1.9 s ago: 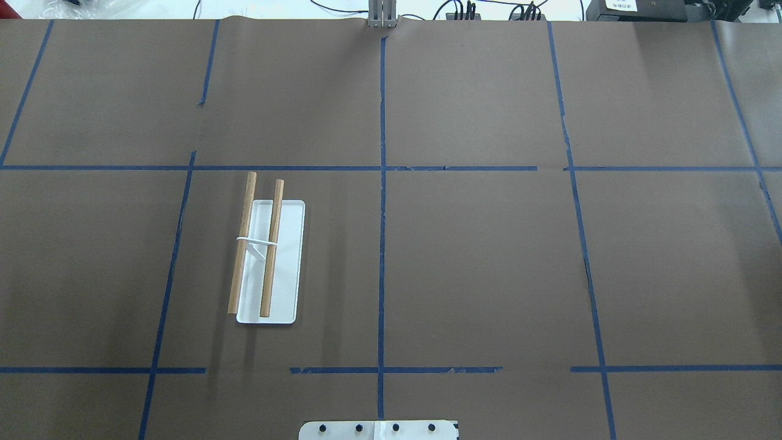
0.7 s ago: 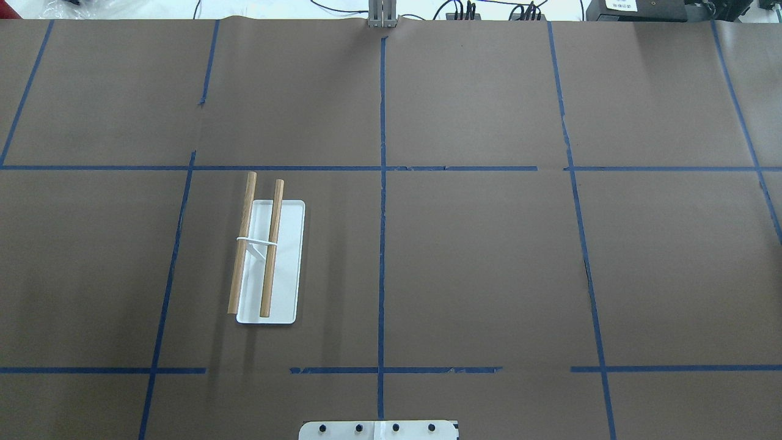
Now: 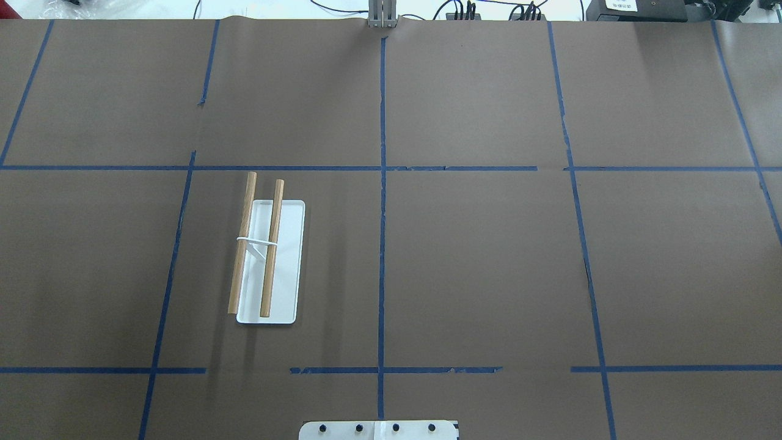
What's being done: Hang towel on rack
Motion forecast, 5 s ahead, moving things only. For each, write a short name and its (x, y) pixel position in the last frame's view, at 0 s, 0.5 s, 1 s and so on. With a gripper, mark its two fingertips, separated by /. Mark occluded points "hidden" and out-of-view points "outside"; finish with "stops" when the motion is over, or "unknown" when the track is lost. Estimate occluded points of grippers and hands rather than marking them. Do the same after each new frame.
purple towel: hidden hidden (778, 121) (698, 112) (597, 99) (495, 87) (440, 87) (402, 90) (387, 100) (382, 109) (381, 114)
robot's left gripper: outside outside outside outside (18, 65)/(58, 67) (140, 74)/(178, 69) (252, 96)/(288, 73) (306, 98)/(339, 64) (323, 93)/(357, 57) (333, 97)/(368, 62) (349, 92)/(367, 75)
robot's right gripper: outside outside outside (771, 80)/(774, 78) (642, 61)/(644, 60) (503, 86)/(506, 84) (434, 101)/(437, 100) (411, 102)/(415, 101) (401, 114)/(405, 113) (396, 122)/(400, 121) (396, 124)/(400, 122)

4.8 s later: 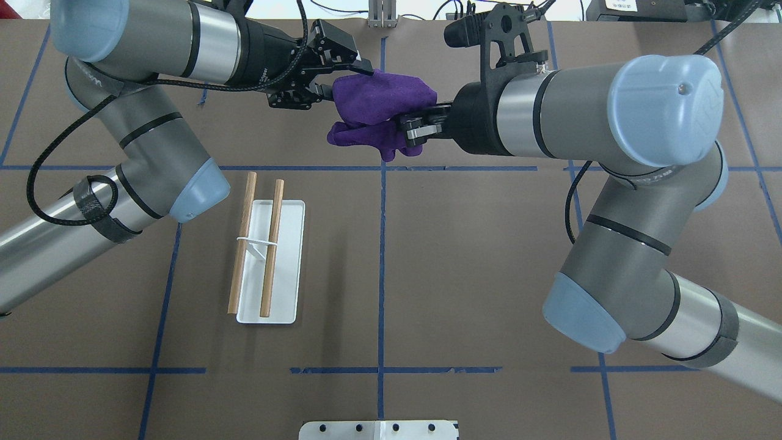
purple towel: (380, 112) (382, 116) (359, 141) (361, 150) (363, 142) (363, 176) (361, 228) (318, 241) (274, 253) (264, 245) (251, 235)
robot's left gripper: (341, 96)/(369, 68) (359, 85)/(360, 84) (359, 86)/(360, 84) (362, 85)/(363, 84) (369, 76)/(370, 75) (382, 99)/(384, 97) (351, 157)/(353, 156) (291, 200)/(293, 199) (215, 188)/(217, 187) (164, 174)/(166, 174) (143, 184)/(145, 183)
robot's right gripper: (396, 124)/(400, 122) (397, 124)/(400, 122) (392, 126)/(409, 121) (399, 132)/(449, 119) (516, 94)/(567, 88) (626, 100)/(679, 88) (729, 118)/(781, 98) outside outside outside outside

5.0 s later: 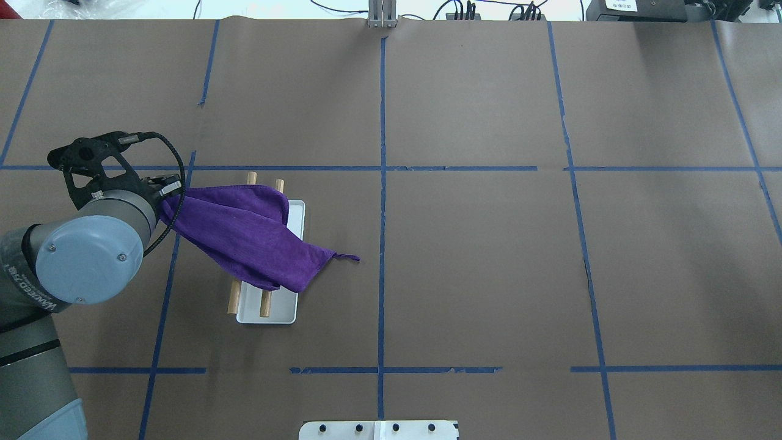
purple towel: (250, 235) (264, 240) (272, 243) stops
robot's left gripper: (143, 184)/(146, 183) (123, 191)/(161, 183) (88, 179)/(151, 180) (9, 125)/(73, 145) outside outside outside outside outside stops

